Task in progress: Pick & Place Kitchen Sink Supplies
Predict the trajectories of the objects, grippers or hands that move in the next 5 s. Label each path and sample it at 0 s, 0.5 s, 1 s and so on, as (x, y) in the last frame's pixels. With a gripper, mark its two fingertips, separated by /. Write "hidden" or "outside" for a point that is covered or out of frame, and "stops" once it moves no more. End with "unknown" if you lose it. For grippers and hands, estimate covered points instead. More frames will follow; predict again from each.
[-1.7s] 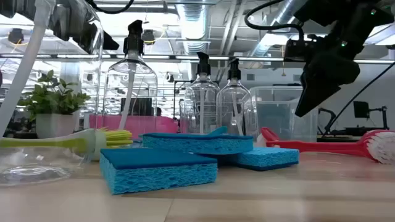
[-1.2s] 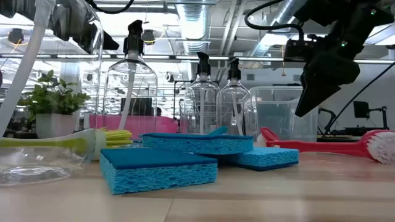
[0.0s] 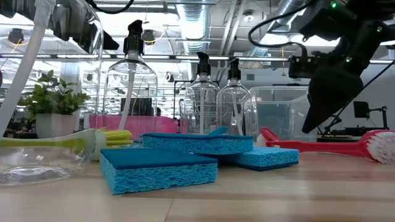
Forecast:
red dish brush with angled head: (307, 141) (307, 141) (311, 142) (316, 139) (316, 114) (306, 73) (276, 37) (270, 63) (274, 85) (280, 108) (288, 135)
robot's right gripper: (302, 134)/(301, 133) (310, 168)/(309, 163) (311, 154)/(310, 153) (322, 152)/(321, 152) (322, 129)/(321, 129) (294, 70)/(293, 71) (268, 31)/(270, 31) (264, 64)/(267, 64) (268, 93)/(270, 92) (268, 95)/(273, 93) (264, 67)/(270, 65)

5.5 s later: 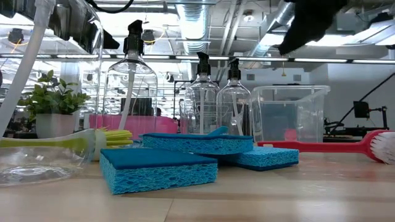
red dish brush with round head: (332, 147) (332, 147) (332, 147) (339, 145) (352, 141) (349, 114) (320, 57) (285, 30) (279, 46) (278, 137) (276, 137)
robot's right gripper: (279, 52)/(280, 55) (303, 122)/(298, 117) (316, 163)/(308, 153) (318, 163)/(312, 158) (342, 165)/(340, 164) (356, 124)/(355, 123) (306, 56)/(305, 56) (276, 30)/(277, 30) (271, 45)/(272, 45) (270, 70)/(271, 70) (268, 66)/(270, 65)

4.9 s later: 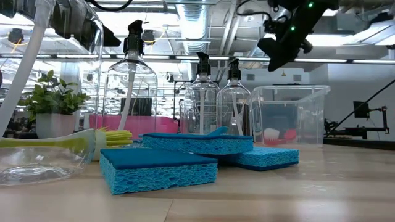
yellow-green dish brush: (62, 145) (62, 145) (62, 145) (62, 145) (62, 145) (62, 145) (62, 145) (62, 145) (62, 145) (59, 142) (47, 136)
clear spray bottle: (44, 86) (44, 86) (44, 86) (44, 86) (44, 86) (44, 86) (44, 86) (44, 86) (44, 86) (41, 87) (30, 90)
robot's left gripper: (119, 44)/(112, 38) (119, 44)/(112, 38) (119, 44)/(112, 37) (120, 43)/(113, 36) (120, 42)/(113, 35) (120, 42)/(113, 35) (118, 47)/(111, 40) (97, 52)/(84, 44) (43, 101)/(25, 93) (22, 147)/outside (16, 126)/outside
robot's right gripper: (268, 69)/(270, 68) (275, 40)/(276, 40) (310, 57)/(310, 57) (339, 61)/(339, 61) (320, 43)/(320, 43) (306, 79)/(306, 79) (309, 87)/(309, 87) stops

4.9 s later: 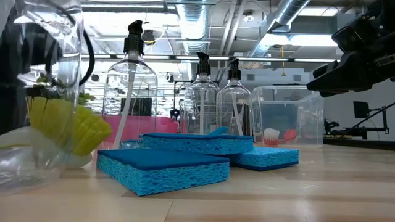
yellow-green dish brush: (47, 136) (47, 136) (49, 136) (54, 134) (46, 128) (51, 62) (75, 30) (110, 2) (118, 2) (148, 2) (205, 3)
blue sponge: (162, 171) (162, 171) (160, 171) (145, 169) (123, 168) stops
robot's left gripper: (13, 137)/outside (7, 132)/outside (6, 165)/outside outside outside (17, 95)/(7, 92) (94, 21)/(90, 20) outside outside outside outside
robot's right gripper: (308, 85)/(308, 85) (308, 85)/(308, 85) (308, 85)/(308, 85) (308, 85)/(308, 85) (308, 85)/(308, 85) (309, 86)/(308, 86) (302, 53)/(302, 53) (297, 39)/(297, 39) (297, 32)/(297, 32) (296, 28)/(296, 28) (295, 17)/(295, 17)

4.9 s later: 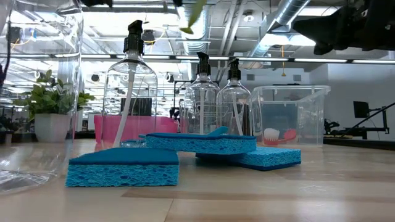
yellow-green dish brush: (200, 2) (224, 7) (229, 9) (234, 13) (235, 15) (235, 15) (236, 15) (249, 22) (270, 33) (275, 64) (275, 84)
robot's left gripper: outside outside outside outside outside outside outside outside outside (140, 13)/(139, 5) (140, 13)/(139, 6)
robot's right gripper: (296, 22)/(296, 22) outside/(282, 0) outside outside outside outside outside outside (259, 20)/(260, 20) (260, 60)/(261, 60) (262, 83)/(265, 82)

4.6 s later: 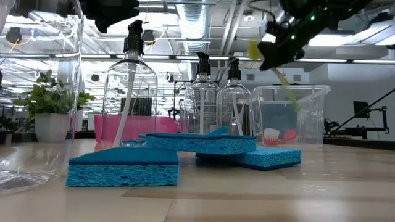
yellow-green dish brush: (275, 72) (275, 87) (276, 102) (276, 115) stops
blue dish brush: (183, 138) (183, 138) (183, 138) (183, 138) (183, 138) (183, 138) (183, 138) (183, 138) (182, 138) (179, 137) (173, 136)
robot's left gripper: (139, 13)/(139, 5) (140, 13)/(139, 6) (141, 16)/(141, 9) (142, 18)/(141, 11) (141, 29)/(140, 24) (136, 36)/(133, 31) (132, 39)/(129, 35) stops
robot's right gripper: (259, 67)/(261, 67) (262, 83)/(266, 82) (264, 78)/(271, 77) (266, 46)/(270, 46) (268, 3)/(267, 6) (264, 25)/(262, 27) (243, 82)/(241, 84) (225, 117)/(225, 115) (217, 139)/(217, 135) (217, 143)/(218, 139) (217, 141)/(218, 140)

